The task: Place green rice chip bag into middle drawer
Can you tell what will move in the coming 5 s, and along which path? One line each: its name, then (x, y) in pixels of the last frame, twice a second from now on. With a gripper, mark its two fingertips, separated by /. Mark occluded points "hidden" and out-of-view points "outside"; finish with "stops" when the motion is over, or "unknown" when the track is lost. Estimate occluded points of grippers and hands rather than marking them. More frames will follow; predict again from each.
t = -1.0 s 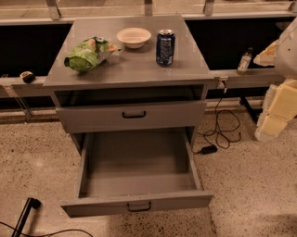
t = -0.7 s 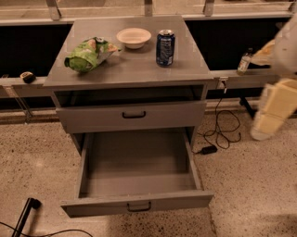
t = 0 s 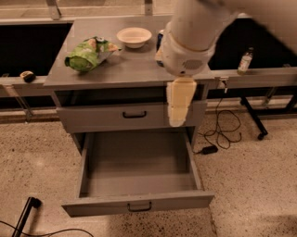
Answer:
green rice chip bag: (90, 55) (90, 55) (90, 55) (90, 55) (90, 55) (90, 55) (90, 55) (90, 55) (90, 56) (93, 52) (97, 37)
robot gripper: (156, 57)/(176, 124) (146, 53)/(169, 120) (139, 50)/(166, 113) (121, 33)/(155, 91) (103, 16)/(144, 69) (86, 8)/(131, 55) (71, 17)/(114, 61) (72, 31)/(108, 67) (77, 47)/(99, 68) (88, 43)/(102, 57) (96, 27)/(107, 44)

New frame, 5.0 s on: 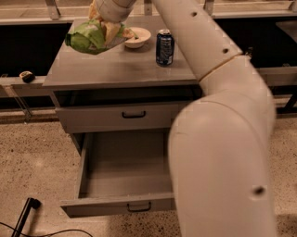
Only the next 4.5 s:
green rice chip bag: (97, 37) (109, 59) (120, 81) (131, 100) (142, 116) (153, 131) (156, 137) (156, 138) (156, 139) (154, 145)
robot gripper: (96, 27)/(107, 44) (106, 51)/(115, 66) (115, 74)/(122, 89) (126, 95)/(131, 109) (137, 111)/(140, 124) (148, 127)/(150, 139) (151, 133)/(153, 145) (151, 134)/(152, 145) (152, 135)/(152, 146) (150, 141)/(149, 151)

